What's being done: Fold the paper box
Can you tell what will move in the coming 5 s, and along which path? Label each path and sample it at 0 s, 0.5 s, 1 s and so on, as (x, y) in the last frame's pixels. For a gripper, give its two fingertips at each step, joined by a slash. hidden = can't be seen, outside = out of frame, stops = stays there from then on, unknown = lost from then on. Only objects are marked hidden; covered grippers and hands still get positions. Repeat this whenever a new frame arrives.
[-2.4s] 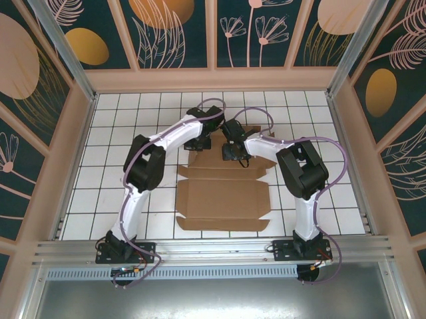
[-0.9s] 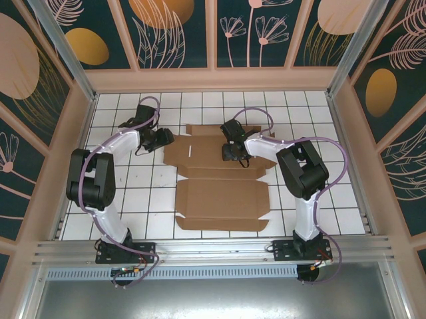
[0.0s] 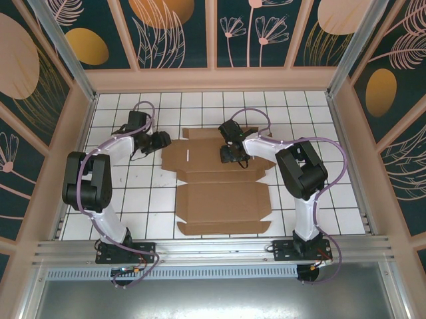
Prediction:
brown cardboard box: (220, 181) (220, 181) (220, 180) (221, 178) (220, 177) (221, 177) (222, 177) (222, 177) (221, 177) (221, 177) (218, 168)
robot's left gripper: (157, 146)/(168, 142) (166, 154)/(168, 152) (173, 149)/(173, 149) (179, 147)/(183, 146) (167, 142)/(179, 138) (174, 169)/(186, 165) (189, 164)/(200, 161) (191, 167)/(201, 165) (199, 133)/(201, 133) (211, 162)/(211, 162) (209, 165)/(209, 165)
robot's right gripper: (226, 159)/(238, 157) (226, 158)/(238, 157) (226, 158)/(238, 156) (227, 157)/(238, 155) (227, 156)/(239, 154) (227, 155)/(239, 154) (227, 155)/(239, 154) (227, 155)/(239, 154) (232, 150)/(244, 150) (241, 150)/(242, 150) (242, 152)/(242, 152)

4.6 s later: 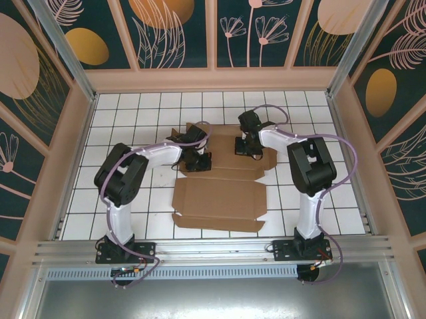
brown cardboard box: (221, 177) (217, 166) (213, 156) (213, 156) (213, 156) (213, 156) (211, 154) (212, 152) (216, 147) stops
robot's left gripper: (209, 168)/(209, 168) (209, 162)/(209, 162) (213, 145)/(213, 145) (200, 143)/(200, 143) (196, 157)/(196, 157) (196, 157)/(196, 157) (196, 157)/(196, 157) (198, 161)/(198, 161) (207, 131)/(209, 130) (201, 151)/(204, 150) (198, 155)/(201, 153)
robot's right gripper: (241, 152)/(241, 152) (243, 153)/(243, 153) (236, 168)/(237, 168) (251, 136)/(270, 142) (257, 146)/(272, 153) (254, 155)/(262, 159) (255, 151)/(258, 152) (252, 135)/(253, 135) (248, 120)/(250, 120) (272, 141)/(281, 143) (267, 153)/(275, 155)

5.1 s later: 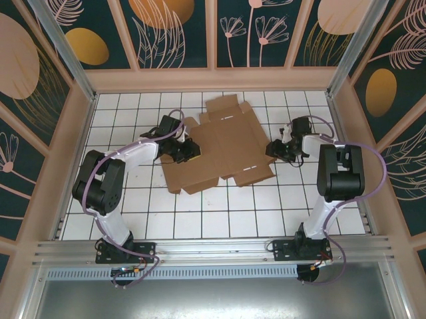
brown cardboard box: (216, 147) (216, 147) (216, 138) (215, 140) (215, 143) (214, 144) (209, 143) (207, 143) (208, 140) (211, 137) (212, 137)
robot's left gripper: (198, 155)/(200, 154) (198, 155)/(199, 154) (198, 150)/(199, 150) (201, 123)/(207, 119) (230, 106)/(242, 96) (234, 104)/(246, 93) (237, 104)/(241, 100) (233, 101)/(233, 101) (225, 101)/(225, 101) (224, 95)/(224, 95) (216, 95)/(216, 95)
robot's right gripper: (266, 153)/(274, 156) (265, 150)/(271, 152) (262, 145)/(262, 145) (260, 136)/(261, 136) (262, 134)/(263, 133) (259, 133)/(259, 133) (256, 134)/(256, 133) (251, 130)/(251, 130) (238, 118)/(251, 111) (215, 140)/(219, 138) (206, 174)/(206, 174)

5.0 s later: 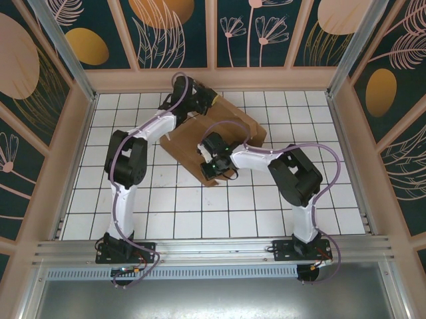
brown cardboard box: (212, 137) (209, 144) (203, 148) (198, 150) (199, 154) (205, 156) (202, 159) stops
robot's left gripper: (216, 95)/(216, 95) (200, 99)/(200, 99) (188, 112)/(188, 112) (183, 117)/(183, 117) (183, 119)/(183, 119) (185, 124)/(185, 124) (186, 126)/(186, 126) (186, 129)/(186, 129) stops
robot's right gripper: (206, 174)/(206, 174) (218, 180)/(218, 180) (234, 177)/(235, 177) (220, 180)/(225, 178) (208, 174)/(213, 172) (223, 175)/(228, 174) (232, 148)/(241, 147) (239, 125)/(249, 127) (234, 128)/(244, 131) (230, 131)/(241, 133) (229, 131)/(238, 135)

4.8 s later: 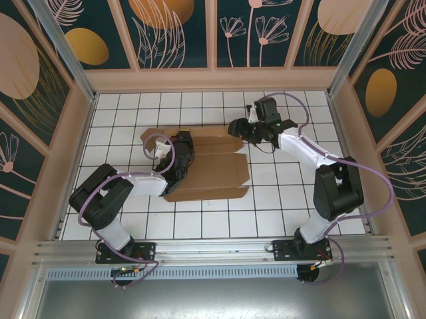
robot's right gripper: (229, 131)/(239, 134) (230, 131)/(235, 135) (238, 131)/(246, 134) (238, 157)/(239, 157) (246, 142)/(248, 142) (243, 142)/(245, 143) (249, 143)/(251, 145) (238, 143)/(241, 145) (233, 144)/(236, 146) (256, 131)/(260, 132) (264, 129)/(270, 130)

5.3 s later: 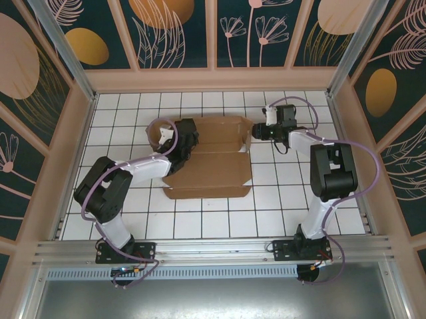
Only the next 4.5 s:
brown cardboard box: (203, 156) (204, 160) (205, 162) (205, 163) (204, 165) stops
robot's left gripper: (190, 121)/(190, 121) (192, 121)/(192, 121) (193, 118)/(193, 118) (195, 118)/(195, 118) (195, 120)/(195, 120) (195, 120)/(195, 120) (197, 119)/(197, 119) (198, 122)/(198, 122) (199, 122)/(199, 122) (201, 121)/(201, 121)
robot's right gripper: (253, 130)/(260, 130) (253, 133)/(260, 132) (252, 135)/(258, 135) (251, 138)/(258, 138) (249, 141)/(253, 141) (247, 141)/(252, 141) (245, 141)/(252, 139) (247, 148)/(255, 146) (242, 151)/(251, 148) (245, 152)/(255, 149)

